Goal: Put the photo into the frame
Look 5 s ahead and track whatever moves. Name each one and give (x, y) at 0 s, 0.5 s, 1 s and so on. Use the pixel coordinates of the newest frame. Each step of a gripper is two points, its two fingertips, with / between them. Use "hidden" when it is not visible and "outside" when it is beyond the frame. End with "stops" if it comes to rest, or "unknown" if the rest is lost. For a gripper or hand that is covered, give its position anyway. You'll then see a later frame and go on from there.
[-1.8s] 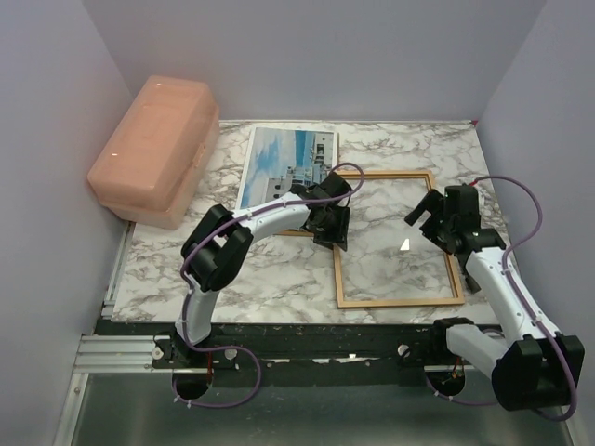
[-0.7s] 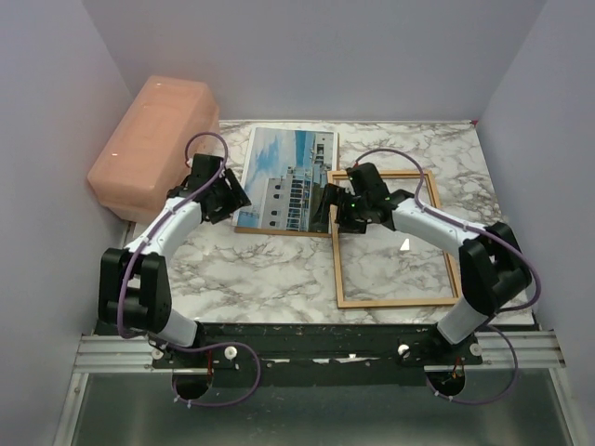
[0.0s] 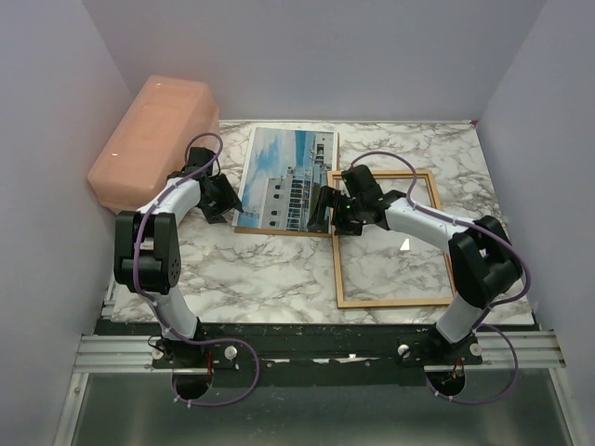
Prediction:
printed photo of a building: (287, 179) (287, 179) (291, 180) (297, 180) (299, 180) (299, 180) (301, 191) (300, 198) (289, 194) (279, 190) (287, 199)
wooden picture frame: (390, 237) (390, 237) (395, 237) (405, 237) (416, 239) (417, 239) (422, 241) stops
brown backing board: (288, 183) (288, 183) (293, 183) (299, 184) (300, 184) (300, 184) (302, 195) (304, 204) (304, 208) (303, 211) (303, 213)
robot's left gripper: (226, 219)/(241, 210) (226, 215)/(242, 206) (274, 209)/(286, 205) (271, 224)/(283, 219) (260, 230)/(278, 221) (235, 235)/(262, 220) (252, 228)/(276, 216) (253, 259)/(274, 250) (256, 258)/(261, 255) (252, 242)/(253, 242) (261, 202)/(261, 202)
robot's right gripper: (309, 225)/(334, 232) (298, 219)/(324, 222) (300, 214)/(329, 218) (320, 210)/(348, 217) (329, 211)/(357, 218) (329, 214)/(357, 220) (326, 217)/(354, 222) (332, 243)/(359, 248) (332, 249)/(359, 255) (330, 243)/(357, 250) (339, 214)/(362, 225)

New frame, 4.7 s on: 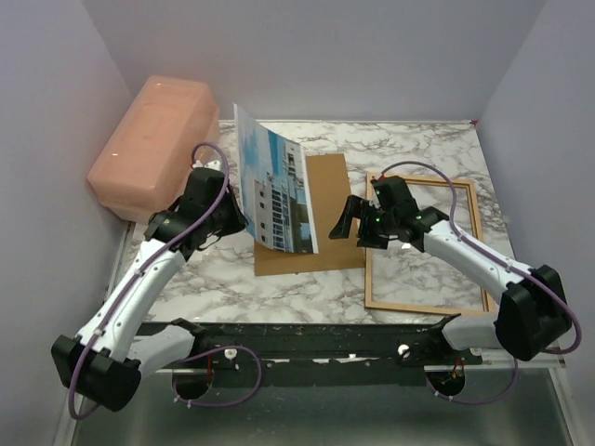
printed photo of a building: (274, 189) (295, 206) (317, 222) (333, 236) (318, 240) (318, 240) (320, 238) (329, 230) (351, 209) (430, 184) (461, 192)
wooden picture frame: (425, 242) (425, 242) (425, 242) (425, 242) (425, 242) (425, 242) (423, 241) (414, 235) stops
robot's left gripper: (246, 221)/(246, 221) (289, 212)/(290, 213) (359, 265)/(360, 266) (369, 275)/(373, 278) (350, 268)/(373, 284) (293, 252)/(317, 251) (264, 258)/(287, 255) (282, 255)/(303, 253) (281, 256)/(306, 254) (334, 245)/(358, 245) (354, 250)/(371, 251)
robot's right gripper: (331, 235)/(357, 243) (344, 208)/(366, 221) (378, 210)/(397, 228) (376, 231)/(393, 251) (376, 233)/(393, 252) (370, 239)/(385, 256) (359, 234)/(370, 248) (357, 238)/(362, 245) (374, 220)/(374, 220) (435, 173)/(435, 173) (463, 178)/(463, 178)

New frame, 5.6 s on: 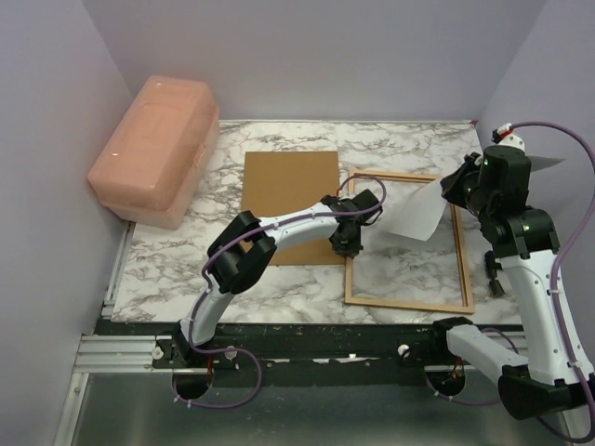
printed photo of a building: (451, 192) (412, 199) (379, 199) (346, 190) (354, 225) (366, 230) (373, 227) (378, 224) (379, 219) (379, 219) (375, 225)
wooden picture frame: (405, 239) (388, 236) (381, 234) stops
brown backing board: (292, 207) (277, 201) (266, 201) stops
robot's left gripper: (345, 255)/(349, 255) (325, 252)/(329, 252) (297, 258)/(323, 254) (272, 250)/(298, 243) (264, 254)/(290, 246) (266, 258)/(292, 250) (270, 260)/(295, 253) (270, 259)/(295, 252) (270, 259)/(295, 252) (272, 260)/(297, 253) (277, 259)/(302, 254)
robot's right gripper: (447, 180)/(447, 180) (415, 184)/(415, 184) (388, 178)/(388, 178) (380, 195)/(380, 195) (390, 244)/(390, 244) (406, 236)/(406, 236) (413, 231)/(413, 231) (418, 232)/(418, 232) (413, 227)/(413, 227) (412, 224)/(412, 224) (411, 221)/(411, 221)

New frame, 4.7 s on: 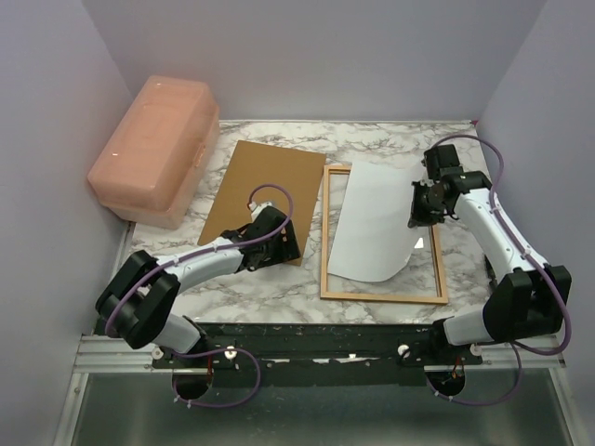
printed photo of a building: (379, 221) (373, 228) (373, 231) (377, 232) (378, 233) (380, 233) (380, 233) (380, 233) (380, 233) (384, 231) (395, 227)
wooden picture frame: (381, 233) (381, 233) (381, 233) (381, 233) (381, 233) (381, 233) (381, 233) (381, 233) (381, 233) (385, 232) (396, 227)
robot's left gripper: (273, 260)/(299, 253) (277, 260)/(302, 255) (278, 260)/(303, 255) (278, 260)/(304, 255) (279, 260)/(304, 255) (280, 260)/(306, 255) (284, 250)/(309, 246) (258, 232)/(284, 227) (250, 235)/(278, 230) (250, 237)/(280, 232) (239, 251)/(268, 240)
robot's right gripper: (411, 224)/(411, 224) (404, 226)/(404, 226) (403, 229)/(403, 229) (400, 229)/(417, 229) (400, 226)/(431, 226) (399, 225)/(433, 226) (346, 237)/(377, 237) (296, 246)/(323, 245) (282, 252)/(310, 250) (291, 245)/(320, 244) (304, 245)/(333, 241)

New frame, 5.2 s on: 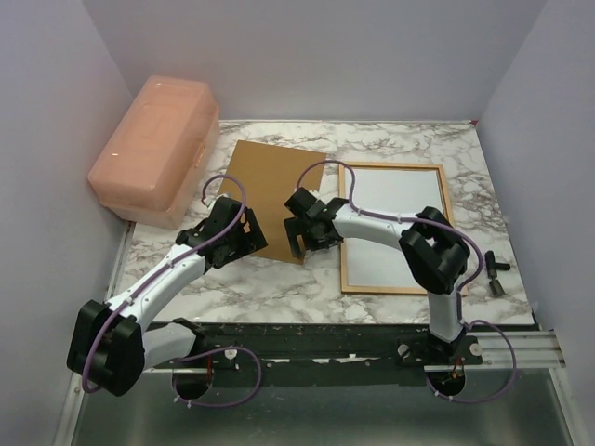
brown backing board: (267, 200) (268, 203) (269, 203) (269, 203) (271, 191) stops
robot's left gripper: (235, 255)/(264, 242) (229, 258)/(257, 244) (228, 260)/(256, 246) (227, 261)/(255, 246) (220, 260)/(248, 244) (205, 242)/(233, 227) (210, 229)/(236, 222) (212, 226)/(238, 222) (232, 235)/(256, 233) (257, 248)/(278, 249) (267, 229)/(289, 225)
robot's right gripper: (297, 254)/(326, 247) (287, 261)/(315, 251) (279, 273)/(307, 260) (281, 269)/(311, 259) (304, 249)/(334, 245) (307, 239)/(336, 238) (301, 229)/(327, 232) (298, 225)/(324, 229) (300, 226)/(326, 228) (308, 231)/(335, 232) (293, 213)/(320, 213)

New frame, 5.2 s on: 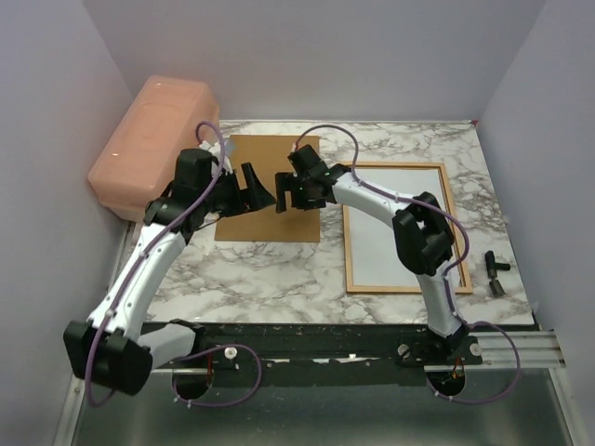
brown backing board: (271, 188) (273, 190) (281, 213) (284, 232) (285, 234) (286, 236) (288, 235) (288, 234) (299, 236) (315, 239) (318, 241)
robot's left gripper: (251, 205)/(275, 200) (223, 198)/(253, 192) (223, 211)/(253, 201) (218, 259)/(247, 246) (227, 270)/(254, 256) (231, 268)/(257, 254) (231, 267)/(257, 254) (236, 267)/(261, 255) (237, 268)/(262, 256) (259, 269)/(286, 262) (262, 269)/(289, 262)
robot's right gripper: (277, 211)/(303, 209) (268, 228)/(295, 222) (285, 255)/(311, 244) (284, 284)/(312, 271) (305, 264)/(335, 260) (310, 252)/(340, 250) (316, 249)/(346, 247) (313, 251)/(343, 248) (311, 247)/(340, 246) (336, 253)/(367, 253) (360, 252)/(391, 257)

